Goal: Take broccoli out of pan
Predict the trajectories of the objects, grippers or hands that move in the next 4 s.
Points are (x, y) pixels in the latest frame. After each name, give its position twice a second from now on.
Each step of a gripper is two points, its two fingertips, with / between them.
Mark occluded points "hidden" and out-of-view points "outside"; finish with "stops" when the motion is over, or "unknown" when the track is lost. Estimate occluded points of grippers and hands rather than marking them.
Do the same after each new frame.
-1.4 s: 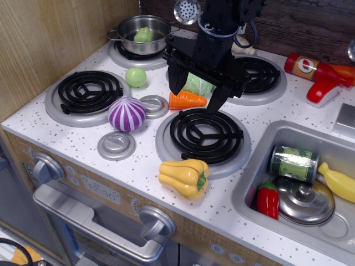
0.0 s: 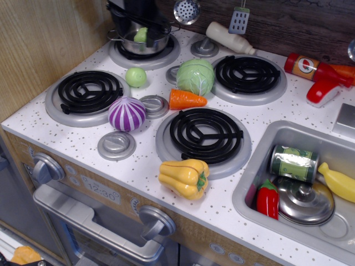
green toy broccoli: (143, 36) (143, 36) (142, 36) (138, 35) (135, 34) (138, 36) (142, 38) (158, 51) (161, 71)
black robot gripper: (123, 34)/(150, 47) (125, 26)/(149, 39) (126, 24)/(148, 35) (126, 31)/(147, 40) (125, 38)/(146, 44) (129, 39)/(150, 46) (133, 40)/(154, 48) (149, 54)/(170, 62) (153, 73)/(172, 82)

